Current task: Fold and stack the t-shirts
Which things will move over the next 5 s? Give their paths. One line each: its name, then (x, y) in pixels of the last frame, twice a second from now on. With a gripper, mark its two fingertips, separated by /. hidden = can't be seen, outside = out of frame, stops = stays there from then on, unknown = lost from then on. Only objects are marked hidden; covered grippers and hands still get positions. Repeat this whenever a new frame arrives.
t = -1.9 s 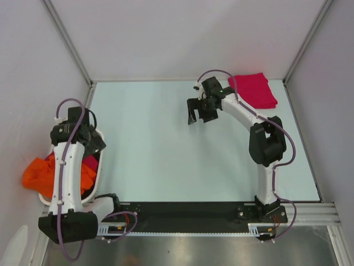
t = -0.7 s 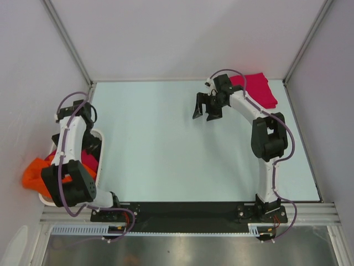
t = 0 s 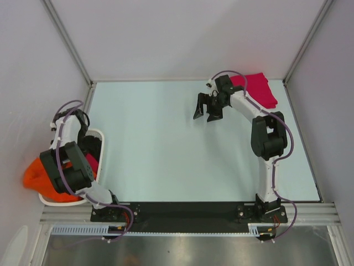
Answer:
orange t-shirt: (58, 178) (74, 145) (108, 126) (161, 131) (176, 137) (178, 140) (178, 140) (178, 141) (165, 138) (158, 144) (159, 143)
robot's left gripper: (63, 169)/(75, 165) (73, 147)/(73, 147) (92, 97)/(92, 97) (164, 122)/(164, 122) (163, 135)/(181, 136) (163, 116)/(181, 118) (161, 136)/(178, 140) (172, 141)/(172, 141) (128, 138)/(129, 138) (130, 129)/(150, 129) (133, 155)/(152, 159)
robot's right gripper: (194, 118)/(207, 121) (195, 118)/(208, 120) (191, 122)/(205, 122) (206, 110)/(220, 110) (209, 107)/(224, 106) (208, 107)/(223, 107) (205, 108)/(220, 107) (204, 108)/(219, 107) (199, 111)/(214, 110) (193, 117)/(207, 115) (192, 115)/(207, 113)

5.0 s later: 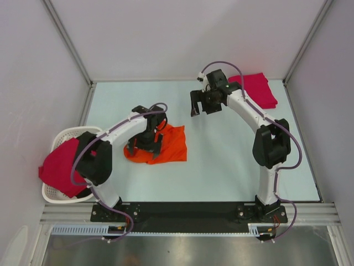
orange t-shirt: (158, 144) (170, 134) (182, 125) (189, 120) (190, 117) (192, 114) (195, 127) (177, 129) (159, 130) stops
robot's left gripper: (133, 155)/(152, 158) (140, 155)/(152, 158) (166, 115)/(166, 115) (219, 112)/(219, 112) (158, 88)/(158, 88) (197, 80)/(197, 80) (172, 85)/(172, 85) (125, 103)/(143, 96) (137, 123)/(156, 120) (139, 144)/(157, 146) (137, 143)/(156, 147)
robot's right gripper: (192, 116)/(207, 113) (196, 114)/(211, 112) (200, 113)/(215, 111) (251, 104)/(267, 109) (233, 110)/(249, 112) (233, 99)/(249, 101) (232, 107)/(248, 109) (212, 115)/(228, 114) (204, 142)/(218, 140) (192, 153)/(204, 154) (183, 150)/(192, 153)

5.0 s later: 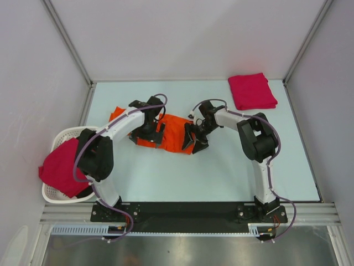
orange t-shirt: (159, 130) (157, 130) (157, 129) (158, 129) (159, 128) (160, 128) (160, 128) (161, 128) (161, 128) (161, 124) (162, 111)
robot's left gripper: (137, 143)/(156, 147) (143, 144)/(151, 146) (155, 136)/(171, 140) (157, 143)/(174, 150) (160, 147)/(175, 155) (167, 149)/(167, 149) (164, 141)/(175, 147) (171, 140)/(182, 146) (170, 143)/(175, 145) (168, 138)/(168, 138) (111, 75)/(111, 75)
robot's right gripper: (183, 150)/(192, 153) (184, 151)/(184, 151) (193, 145)/(193, 145) (193, 145)/(193, 145) (194, 144)/(194, 144) (197, 143)/(197, 143) (196, 143)/(196, 143) (196, 143)/(196, 143) (197, 143)/(197, 143) (198, 142)/(198, 142) (218, 84)/(218, 84)

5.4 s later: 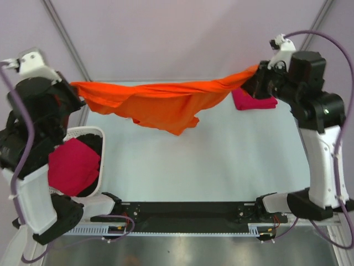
orange t-shirt: (163, 103) (171, 133) (175, 90) (175, 84) (172, 125) (171, 128) stops
robot's left gripper: (73, 86)/(73, 86) (91, 74)/(91, 74) (104, 51)/(104, 51) (122, 98)/(122, 98) (121, 153)/(121, 153) (112, 165)/(132, 160) (127, 141)/(145, 139) (117, 139)/(136, 135) (117, 148)/(136, 144) (120, 173)/(139, 171) (122, 177)/(139, 176)
robot's right gripper: (243, 84)/(243, 84) (237, 90)/(237, 90) (229, 64)/(229, 64) (225, 111)/(228, 111) (228, 134)/(242, 138) (216, 135)/(229, 138) (197, 126)/(208, 127) (201, 125)/(213, 126) (201, 128)/(213, 128) (194, 141)/(205, 140) (202, 152)/(213, 150)

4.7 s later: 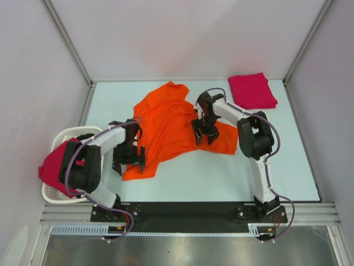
orange t-shirt: (171, 130) (174, 130) (177, 120) (182, 113) (167, 108) (147, 106) (143, 111) (174, 110) (182, 120) (174, 131) (170, 132)
robot's left gripper: (122, 175)/(141, 173) (132, 177)/(134, 177) (145, 122)/(145, 122) (156, 70)/(156, 70) (141, 62)/(141, 62) (104, 54)/(104, 54) (169, 44)/(169, 44) (202, 61)/(202, 61) (130, 74)/(130, 74) (130, 106)/(130, 106) (111, 138)/(130, 133)
robot's right gripper: (198, 146)/(208, 144) (206, 158)/(217, 155) (206, 147)/(217, 145) (203, 135)/(214, 133) (196, 142)/(206, 140) (199, 142)/(209, 140) (214, 114)/(226, 112) (229, 104)/(242, 104) (200, 130)/(210, 127) (209, 135)/(220, 132) (224, 133)/(235, 133)

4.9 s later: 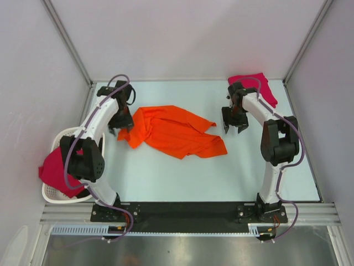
robot's left gripper: (115, 135)/(127, 131) (158, 99)/(177, 98) (174, 125)/(191, 128) (200, 133)/(217, 138) (194, 130)/(210, 134) (197, 131)/(213, 135) (205, 130)/(205, 130) (198, 121)/(206, 122) (202, 122)/(218, 125) (203, 121)/(204, 121) (194, 110)/(194, 110)
robot's right gripper: (226, 133)/(237, 132) (220, 134)/(231, 133) (232, 133)/(242, 135) (223, 140)/(232, 143) (220, 149)/(229, 153) (222, 153)/(222, 153) (222, 152)/(222, 152) (222, 152)/(222, 152) (222, 152)/(222, 152) (223, 151)/(223, 151) (224, 141)/(224, 141)

